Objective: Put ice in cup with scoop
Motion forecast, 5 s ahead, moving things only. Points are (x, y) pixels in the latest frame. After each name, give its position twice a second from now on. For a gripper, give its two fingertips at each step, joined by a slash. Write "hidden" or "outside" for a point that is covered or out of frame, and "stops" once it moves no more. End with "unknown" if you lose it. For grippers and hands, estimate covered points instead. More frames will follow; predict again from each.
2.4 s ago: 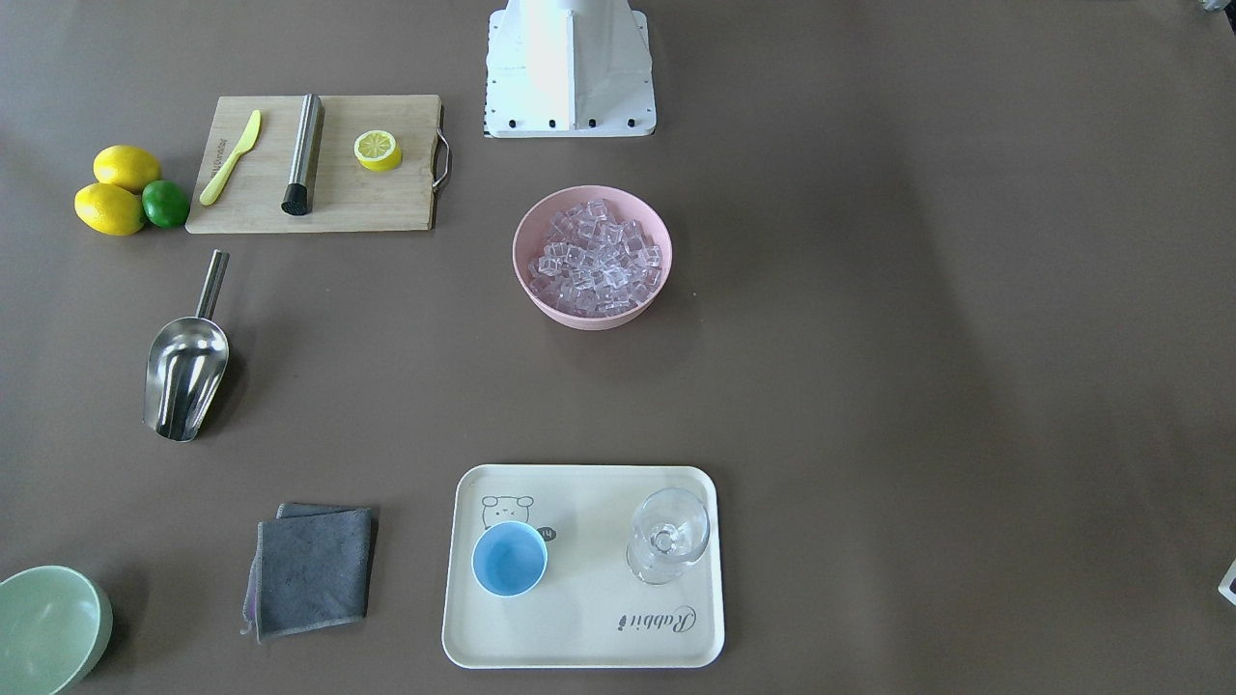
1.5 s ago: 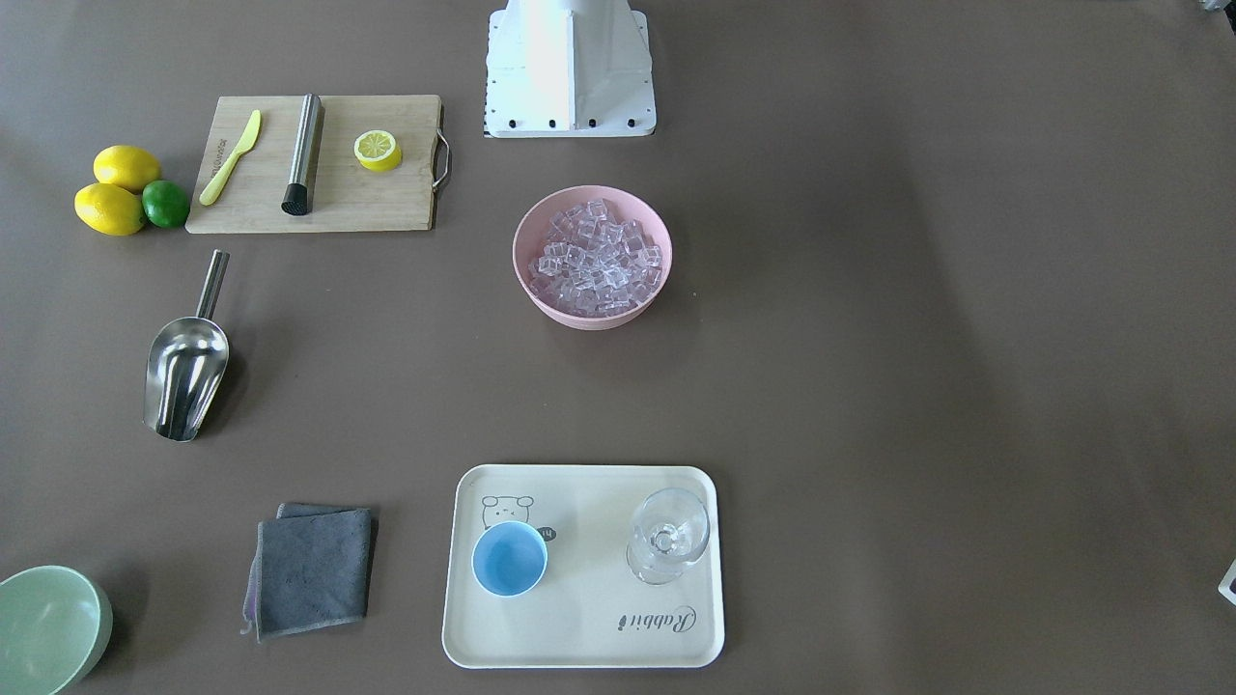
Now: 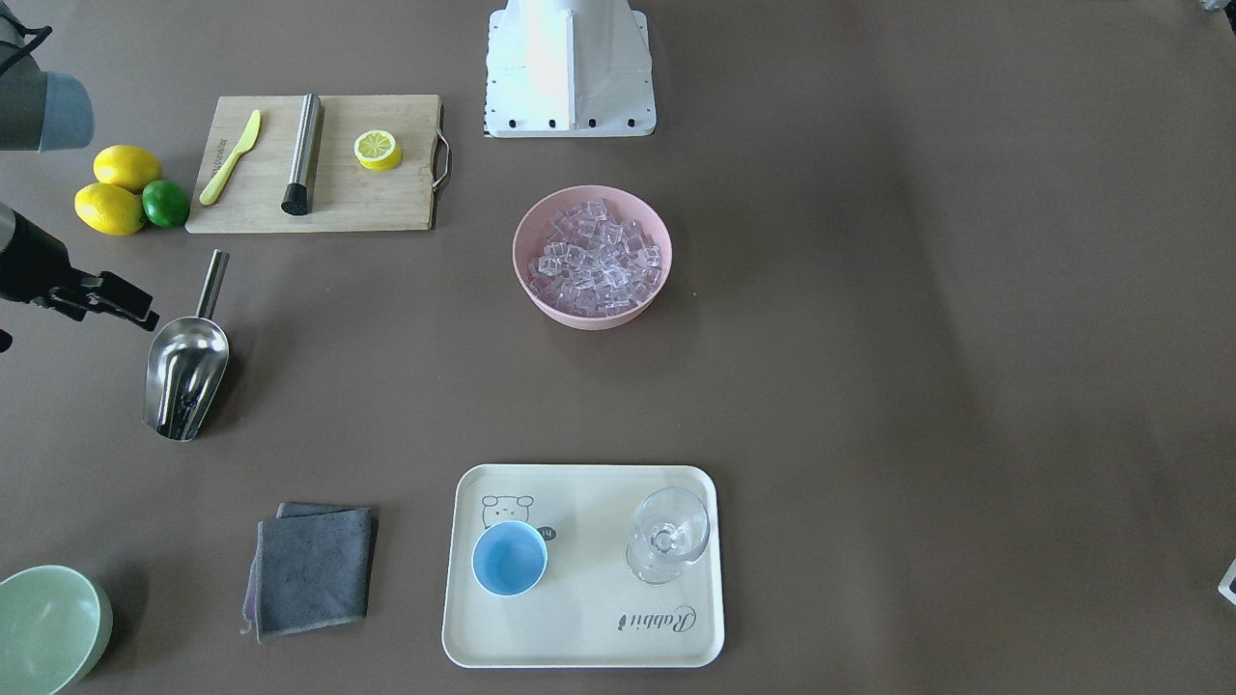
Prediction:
metal scoop: (191, 357) (191, 357) (191, 357) (191, 356) (194, 344) (196, 333) (227, 300) (293, 245) (348, 211) (384, 219) (419, 227)
robot's left gripper: outside outside/(1210, 264) (1120, 314)/(1058, 300) (1048, 325)/(988, 298) (938, 312)/(885, 270) (820, 303)/(782, 248) (779, 310)/(747, 252) (733, 308)/(713, 249) (699, 311)/(687, 257) (677, 327)/(668, 273) (665, 324)/(659, 270)
robot's right gripper: (147, 325)/(80, 316) (232, 305)/(170, 296) (253, 293)/(194, 284) (240, 294)/(212, 290) (227, 286)/(213, 284) (209, 267)/(192, 269) (215, 258)/(198, 266) (244, 219)/(234, 232) (245, 184)/(240, 199) (252, 195)/(254, 212) (328, 229)/(330, 247)

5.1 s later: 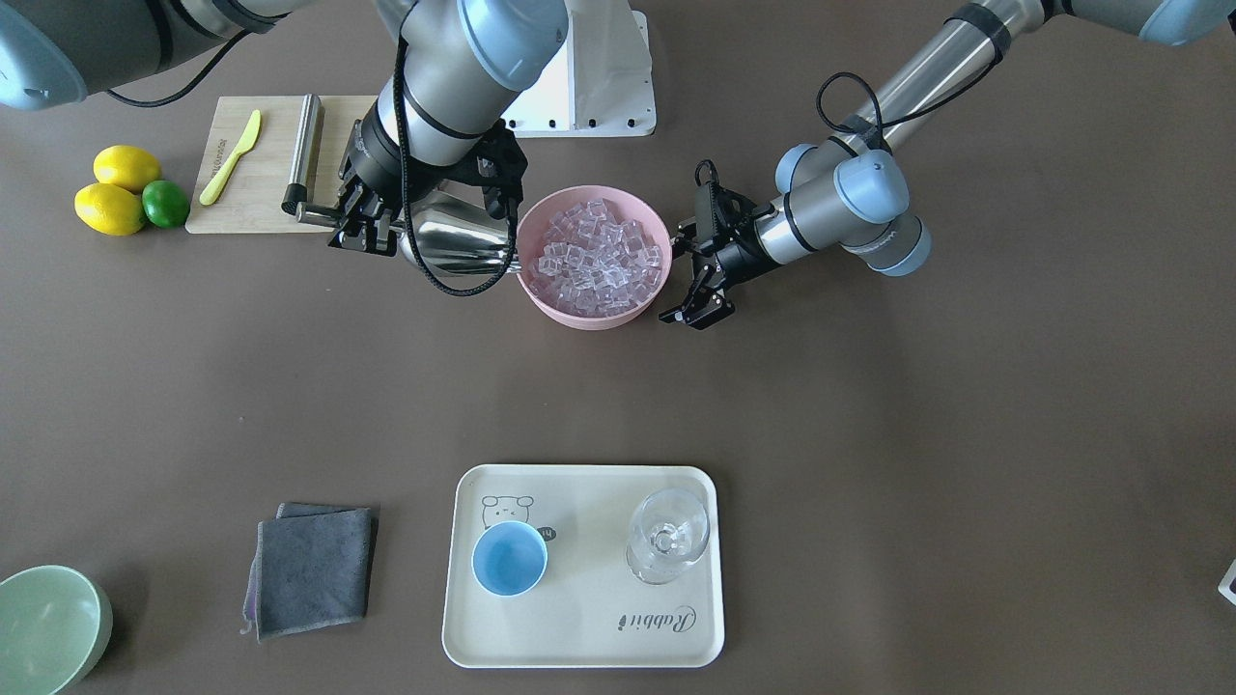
metal scoop: (429, 230) (437, 224) (445, 219) (464, 220) (480, 223) (494, 227) (509, 231) (523, 234) (537, 236) (537, 233) (526, 227)
clear ice cube: (647, 259) (647, 259) (647, 259) (647, 259) (648, 259) (649, 259) (651, 259) (662, 262) (674, 267) hidden hidden
clear ice cube: (639, 284) (639, 284) (639, 284) (639, 284) (640, 284) (642, 284) (643, 284) (651, 288) (660, 292) (660, 304) (657, 313)
robot's right gripper: (338, 226)/(339, 244) (353, 200)/(353, 217) (357, 198)/(356, 214) (379, 198)/(378, 214) (392, 200)/(391, 216) (414, 201)/(413, 217) (438, 206)/(438, 222) (460, 216)/(459, 230) (468, 220)/(467, 234) (449, 213)/(448, 227) (445, 208)/(442, 222)

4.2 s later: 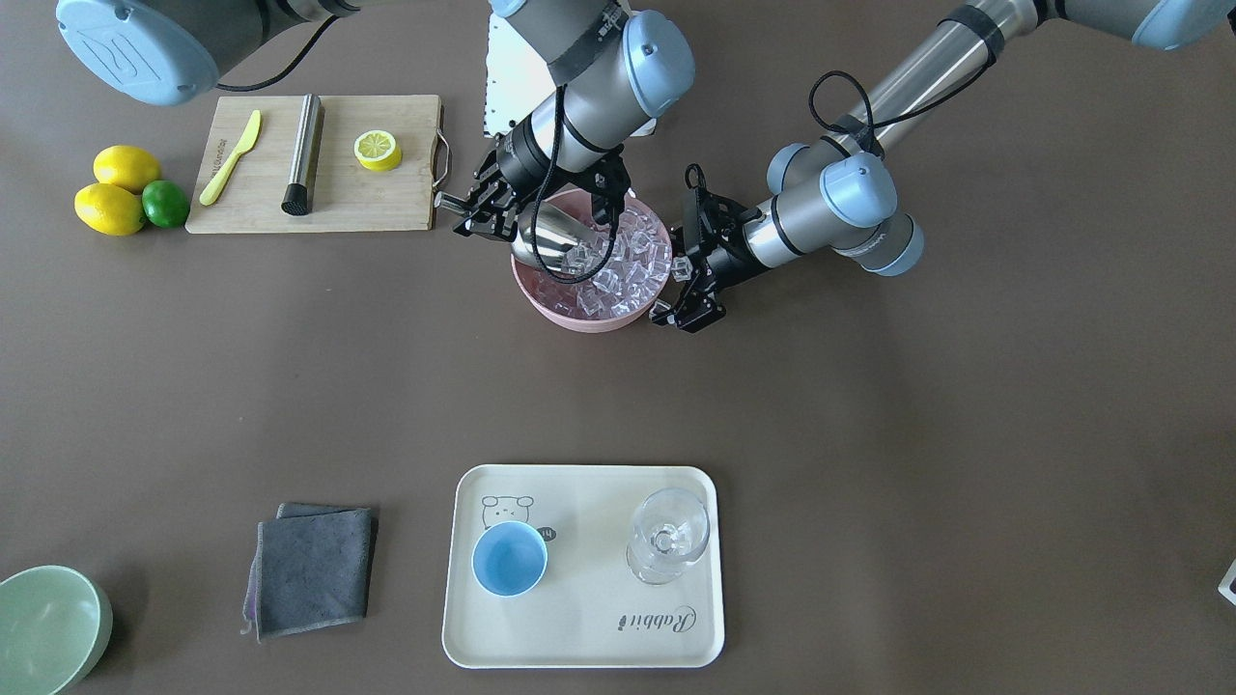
metal scoop: (543, 237) (532, 230) (521, 225) (510, 219) (501, 215) (519, 228) (547, 241) (511, 272) (445, 312) (422, 362) (433, 420)
clear ice cube: (680, 268) hidden hidden hidden hidden hidden hidden hidden (682, 311) stops
clear ice cube: (587, 259) (583, 257) (579, 254) (575, 250) (572, 248) (591, 260) (610, 275) (551, 294) (454, 315) hidden hidden
robot's left gripper: (657, 325)/(651, 270) (655, 326)/(650, 270) (655, 326)/(649, 270) (654, 326)/(649, 271) (654, 326)/(649, 270) (657, 326)/(653, 270) (663, 325)/(659, 269) (694, 319)/(685, 262) (763, 322)/(744, 264) (892, 359)/(851, 303) (1025, 373)/(963, 326)
robot's right gripper: (458, 216)/(457, 231) (449, 212)/(447, 226) (439, 204)/(435, 217) (421, 198)/(416, 211) (426, 204)/(420, 216) (463, 219)/(455, 229) (501, 230)/(490, 239) (480, 259)/(465, 268) (409, 279)/(392, 287) (388, 301)/(370, 309) (408, 353)/(389, 362)

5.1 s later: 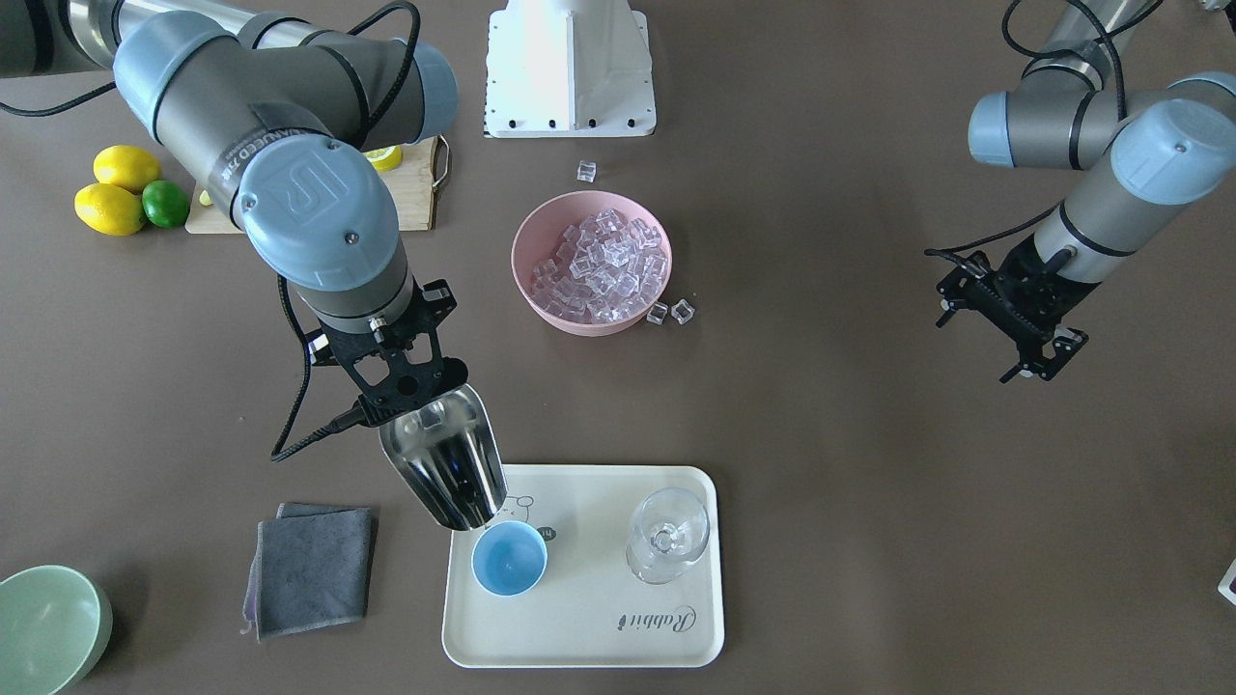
metal scoop: (436, 436) (442, 434) (448, 432) (454, 431) (456, 434) (409, 432) (349, 428) (289, 425) (221, 393) (177, 371) (190, 383)
clear ice cube: hidden hidden hidden hidden (469, 496) (479, 515) (492, 539) (504, 563) stops
robot's left gripper: (1058, 371)/(992, 327) (1176, 333)/(1101, 303) outside/(1184, 255) outside/(1234, 232) outside stops
robot's right gripper: (413, 362)/(394, 370) (422, 331)/(403, 337) (419, 312)/(399, 318) (408, 315)/(388, 323) (401, 318)/(381, 326) (396, 324)/(376, 333) (340, 338)/(319, 346) (251, 304)/(229, 307) (210, 284)/(189, 284) (208, 297)/(189, 297) (224, 315)/(206, 314)

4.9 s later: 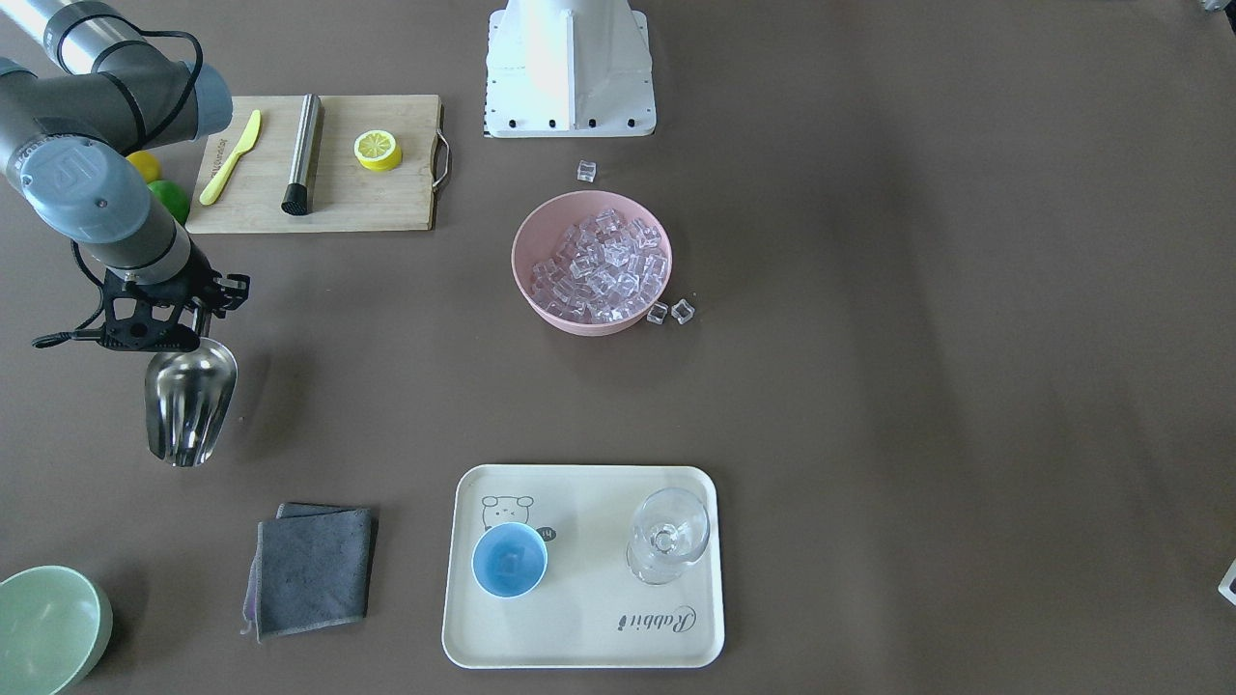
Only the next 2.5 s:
robot's right gripper: (223, 313)/(205, 313) (231, 317)/(204, 315) (236, 318)/(161, 314) (100, 310)/(7, 311) outside outside

